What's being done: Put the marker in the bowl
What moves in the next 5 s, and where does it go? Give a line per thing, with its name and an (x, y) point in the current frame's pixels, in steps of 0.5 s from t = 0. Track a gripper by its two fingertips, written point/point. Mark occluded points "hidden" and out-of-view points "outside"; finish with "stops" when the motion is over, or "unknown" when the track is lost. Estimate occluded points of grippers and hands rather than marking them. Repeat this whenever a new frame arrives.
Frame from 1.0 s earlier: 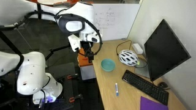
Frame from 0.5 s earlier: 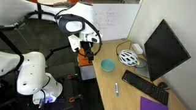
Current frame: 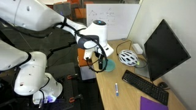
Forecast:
blue and white marker: (117, 90) (117, 90) (117, 90) (117, 90) (117, 90) (117, 90) (117, 90) (117, 90) (118, 89) (118, 84) (113, 70)
gripper: (101, 69)/(101, 61) (113, 81)/(113, 73) (117, 88)/(114, 81) (119, 90)/(114, 83) (121, 88)/(114, 81) (121, 83)/(113, 80) (121, 85)/(113, 84) (119, 86)/(112, 86) (119, 86)/(116, 85) (119, 81)/(117, 81) (115, 67)/(113, 67)

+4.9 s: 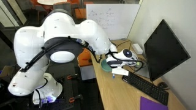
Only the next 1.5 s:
blue and white marker: (114, 72) (110, 62) (107, 61) (107, 64)
gripper: (115, 69)/(113, 69) (111, 58)/(109, 59) (107, 59)/(106, 59) (111, 62)/(105, 62)

